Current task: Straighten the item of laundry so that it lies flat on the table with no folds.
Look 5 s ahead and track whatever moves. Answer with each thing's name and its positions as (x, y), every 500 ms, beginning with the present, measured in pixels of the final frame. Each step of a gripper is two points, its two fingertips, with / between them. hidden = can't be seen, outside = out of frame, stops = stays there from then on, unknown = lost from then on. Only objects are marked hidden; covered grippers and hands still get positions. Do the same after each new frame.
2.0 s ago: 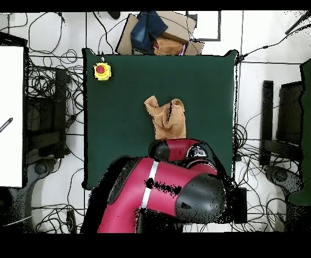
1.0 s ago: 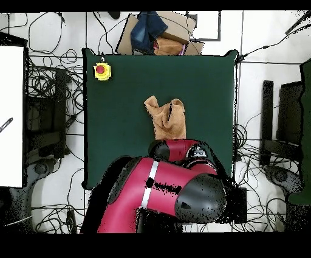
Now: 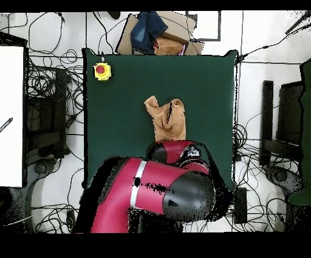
gripper: (164, 145)/(171, 143) (164, 145)/(171, 143) (164, 145)/(171, 143) (165, 145)/(167, 144) (166, 145)/(166, 145) (166, 145)/(166, 145) (167, 147)/(167, 147) (168, 155)/(168, 155) (167, 154)/(167, 154) stops

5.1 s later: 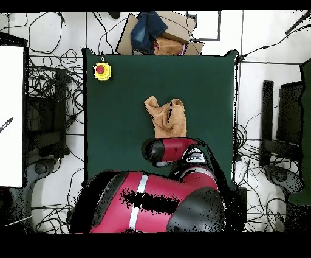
gripper: (165, 154)/(165, 154) (164, 154)/(164, 154) (164, 154)/(164, 154) (162, 154)/(165, 153) (160, 155)/(167, 153) (160, 155)/(168, 153) (158, 156)/(165, 153) (153, 156)/(160, 152) (151, 160)/(156, 153) (152, 156)/(156, 149) (157, 149)/(161, 143)

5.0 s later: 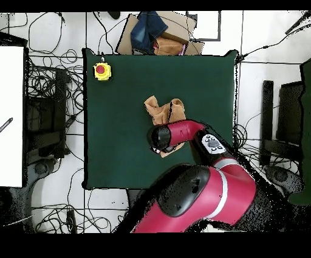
gripper: (158, 148)/(162, 141) (161, 143)/(165, 137) (161, 144)/(166, 137) (168, 142)/(173, 136) (168, 139)/(173, 132) (165, 139)/(170, 133) (163, 140)/(168, 134) (163, 140)/(168, 134) (166, 138)/(171, 131) (168, 133)/(173, 127) (167, 136)/(172, 130)

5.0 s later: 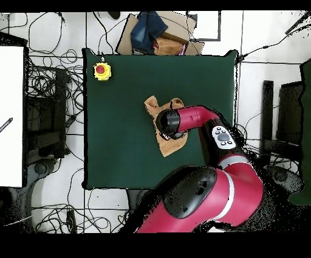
gripper: (168, 136)/(172, 129) (166, 139)/(171, 133) (165, 141)/(170, 134) (164, 140)/(168, 134) (164, 140)/(168, 134) (164, 140)/(168, 134) (166, 137)/(167, 135) (167, 136)/(167, 136) (167, 136)/(167, 136) (166, 137)/(166, 137) (168, 134)/(168, 133)

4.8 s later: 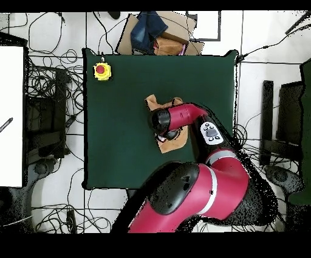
gripper: (167, 135)/(167, 135) (167, 134)/(172, 128) (172, 127)/(172, 127) (170, 129)/(170, 129) (163, 131)/(163, 131) (164, 137)/(164, 137) stops

